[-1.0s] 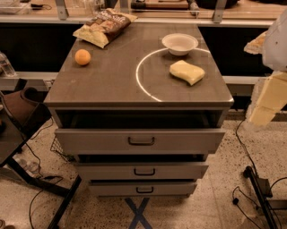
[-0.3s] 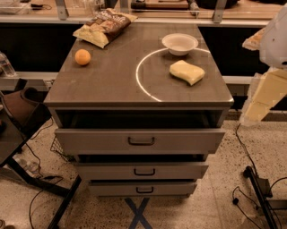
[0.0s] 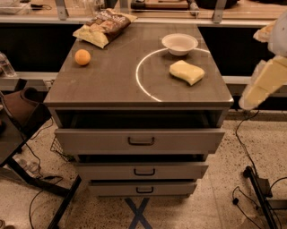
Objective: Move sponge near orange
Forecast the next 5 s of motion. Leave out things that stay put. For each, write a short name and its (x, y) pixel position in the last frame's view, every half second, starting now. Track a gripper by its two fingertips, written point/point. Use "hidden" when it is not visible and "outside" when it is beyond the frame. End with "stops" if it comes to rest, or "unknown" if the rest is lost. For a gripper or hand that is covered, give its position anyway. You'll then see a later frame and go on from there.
yellow sponge: (187, 72) (187, 72) (187, 72) (187, 72) (187, 72) (187, 72) (187, 72) (186, 72) (183, 72) (181, 73) (180, 73)
robot gripper: (243, 106)/(255, 37) (229, 78)/(256, 27) (215, 66)/(250, 25) (211, 67)/(245, 27) (198, 71)/(230, 35) (188, 77)/(218, 44) (181, 82)/(211, 51) (176, 85)/(202, 58) (174, 82)/(189, 66) (175, 81)/(186, 67) (176, 81)/(185, 67)

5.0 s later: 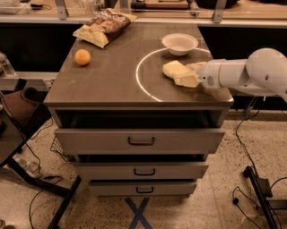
yellow sponge: (180, 73) (177, 69) (172, 60) (156, 61) (137, 65) (121, 64) (109, 68) (96, 71) (83, 73) (82, 74) (81, 75)
robot gripper: (176, 81)/(185, 67) (173, 77)/(182, 63) (169, 68)/(176, 52) (152, 69)/(161, 53) (134, 73)/(143, 57) (119, 73)/(128, 57) (107, 76)/(115, 60) (95, 79)/(103, 63) (83, 81)/(91, 65) (83, 82)/(90, 66) (81, 83)/(88, 67)

